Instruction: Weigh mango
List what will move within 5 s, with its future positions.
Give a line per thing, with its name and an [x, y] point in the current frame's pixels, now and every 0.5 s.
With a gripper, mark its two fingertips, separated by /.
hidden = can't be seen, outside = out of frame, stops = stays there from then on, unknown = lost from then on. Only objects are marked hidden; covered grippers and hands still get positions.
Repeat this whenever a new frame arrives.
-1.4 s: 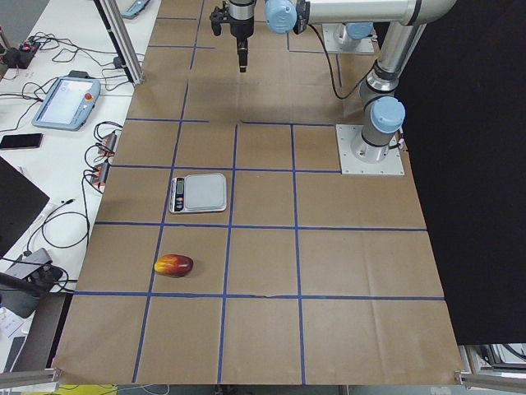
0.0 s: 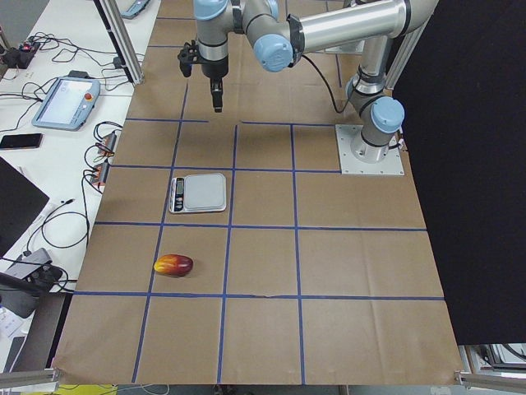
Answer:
red-yellow mango: [173, 265] [173, 265] [173, 265] [173, 265] [173, 265] [174, 265] [174, 264] [170, 256] [174, 215] [185, 187] [199, 182]
black robot gripper: [218, 112]/[219, 103] [191, 171]/[193, 159] [173, 218]/[176, 203] [170, 241]/[174, 225] [168, 265]/[172, 247] [166, 281]/[170, 262] [167, 279]/[171, 262] [163, 271]/[167, 253] [169, 229]/[172, 213] [181, 199]/[182, 184] [195, 192]/[195, 178]

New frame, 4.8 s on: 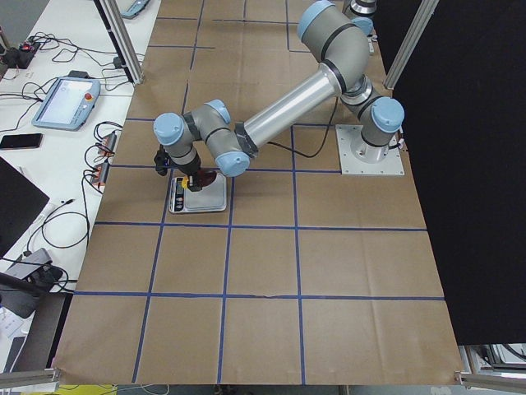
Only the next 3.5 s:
red-yellow mango: [199, 179] [199, 188] stops
black robot gripper: [196, 190]/[196, 176] [192, 195]/[193, 181] [200, 169]/[200, 156] [215, 123]/[215, 112] [234, 81]/[234, 72] [243, 74]/[243, 66] [248, 74]/[248, 66] [248, 73]/[248, 65]

